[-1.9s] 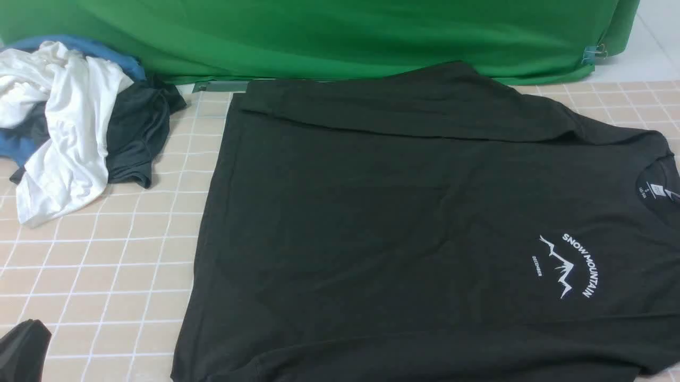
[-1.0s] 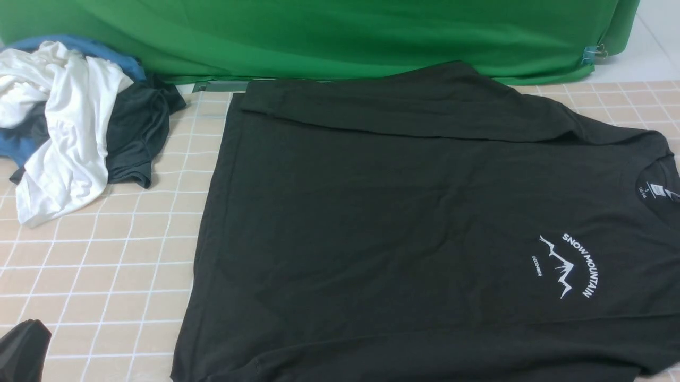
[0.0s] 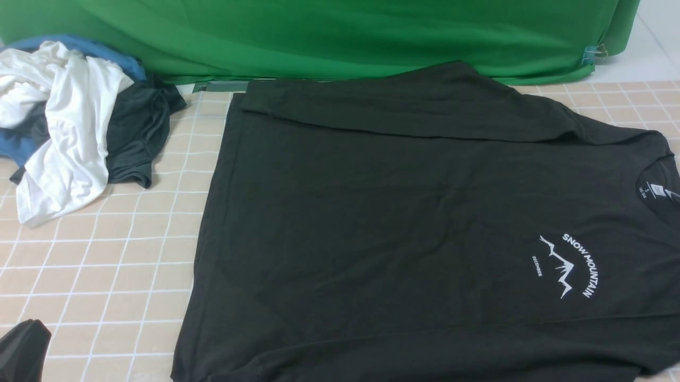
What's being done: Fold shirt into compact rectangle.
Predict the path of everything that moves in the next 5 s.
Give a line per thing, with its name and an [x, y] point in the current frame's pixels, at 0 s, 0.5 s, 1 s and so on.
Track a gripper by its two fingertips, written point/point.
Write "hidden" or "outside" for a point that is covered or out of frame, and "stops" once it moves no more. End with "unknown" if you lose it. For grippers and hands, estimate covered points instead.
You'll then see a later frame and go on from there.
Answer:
black long-sleeve shirt: [427, 236] [427, 236] [427, 236] [427, 236] [427, 236] [427, 236] [427, 236] [427, 236] [427, 236] [423, 231] [415, 225]
robot's left gripper: [31, 333]/[35, 332] [33, 302]/[33, 300] [20, 289]/[17, 287] [140, 333]/[143, 331] outside outside outside outside outside [221, 228]/[225, 226] [229, 173]/[232, 172]

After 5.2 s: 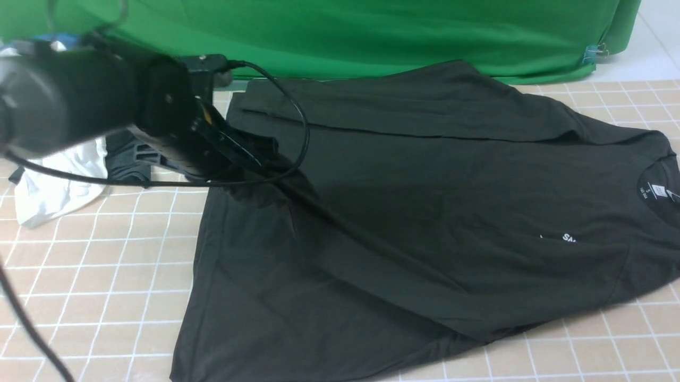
robot's left gripper: [232, 176]/[235, 176] [215, 145]/[218, 145] [222, 167]/[225, 167] [195, 99]/[230, 100] [252, 120]/[282, 106] [272, 116]/[294, 100] [276, 110]/[298, 92] [270, 110]/[286, 86] [272, 118]/[286, 93] [277, 109]/[288, 84] [277, 104]/[278, 102]
robot's right gripper: outside outside outside outside [677, 201]/outside [675, 200]/outside [675, 200]/outside [675, 189]/outside stops

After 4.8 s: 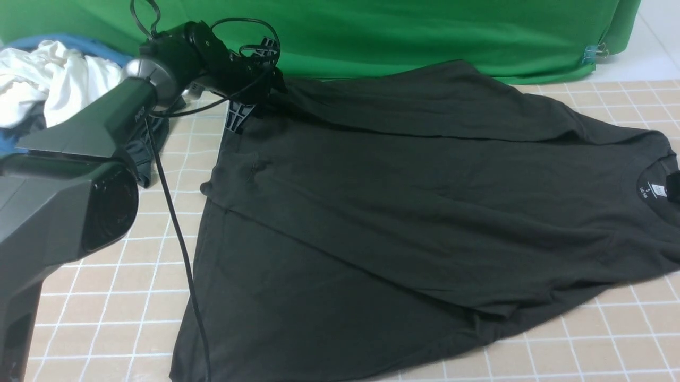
robot's left gripper: [276, 108]/[283, 93] [275, 102]/[276, 101] [264, 72]/[265, 71] [289, 138]/[290, 137] [248, 202]/[250, 201] [257, 233]/[283, 228] [236, 208]/[287, 201] [184, 343]/[185, 342] outside [186, 381]/[244, 367] [175, 380]/[231, 368]
robot's right gripper: [676, 185]/outside [676, 184]/outside outside outside outside outside outside outside outside [678, 217]/outside [677, 215]/outside

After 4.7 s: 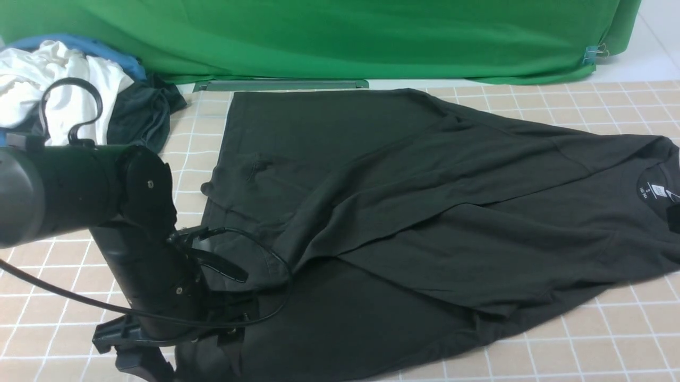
black long-sleeve shirt: [407, 227] [407, 227] [408, 227] [410, 225] [410, 223] [411, 222] [412, 221] [413, 220] [424, 235] [447, 260] [459, 262]
robot's left gripper: [178, 381]/[236, 370] outside/[232, 371] [206, 375]/[210, 374] [198, 334]/[201, 333] [190, 333]/[193, 332] [195, 321]/[197, 321] [196, 319]/[199, 319] [196, 320]/[199, 319] [181, 309]/[184, 309] [175, 339]/[179, 339] [213, 271]/[216, 270]
robot's right gripper: [678, 217]/outside [677, 214]/outside [677, 214]/outside [658, 250]/[669, 249] [621, 293]/[666, 289] outside outside [678, 237]/outside outside outside outside

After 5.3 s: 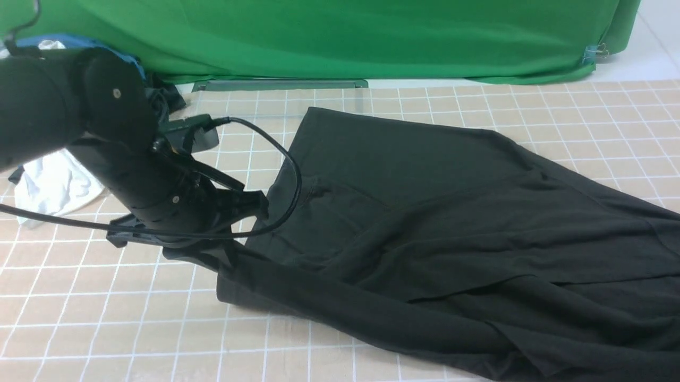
black long-sleeve shirt: [463, 258] [463, 258] [463, 258] [463, 258] [463, 258] [466, 261] [468, 262] [469, 260] [469, 260] [468, 244] [469, 222]
robot's left gripper: [226, 261]/[229, 261] [227, 264]/[230, 264] [227, 264]/[230, 264] [227, 264]/[230, 264] [227, 264]/[230, 264] [224, 273]/[226, 272] [223, 248]/[226, 248] [225, 250]/[228, 250] [224, 251]/[227, 251] [228, 229]/[231, 228] [275, 163]/[277, 163]
robot's right gripper: outside outside outside outside/[610, 339] outside/[558, 362] [557, 375]/[560, 365] [596, 373]/[599, 363] outside outside [616, 352]/[619, 349] [610, 260]/[614, 258]

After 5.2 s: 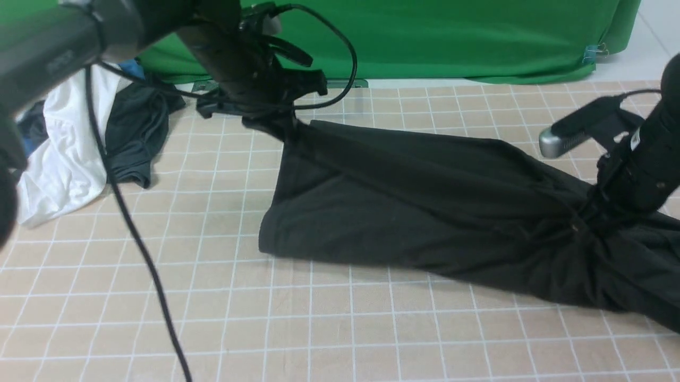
black long-sleeve shirt: [470, 213] [473, 202] stops
robot's left gripper: [290, 135]/[292, 134] [306, 115]/[308, 115] [289, 110]/[312, 108] [270, 84]/[313, 81] [270, 86]/[313, 83] [271, 85]/[313, 82] [271, 83]/[313, 79] [269, 82]/[311, 79] [263, 78]/[305, 77] [264, 85]/[305, 84] [256, 107]/[288, 107]
robot's right gripper: [599, 228]/[603, 226] [570, 198]/[575, 195] [570, 164]/[596, 147] [511, 193]/[531, 179] [482, 205]/[497, 188] [491, 197]/[495, 192] [490, 216]/[500, 206] [497, 200]/[499, 198] [507, 164]/[509, 162] [525, 151]/[537, 142] [560, 66]/[565, 63]

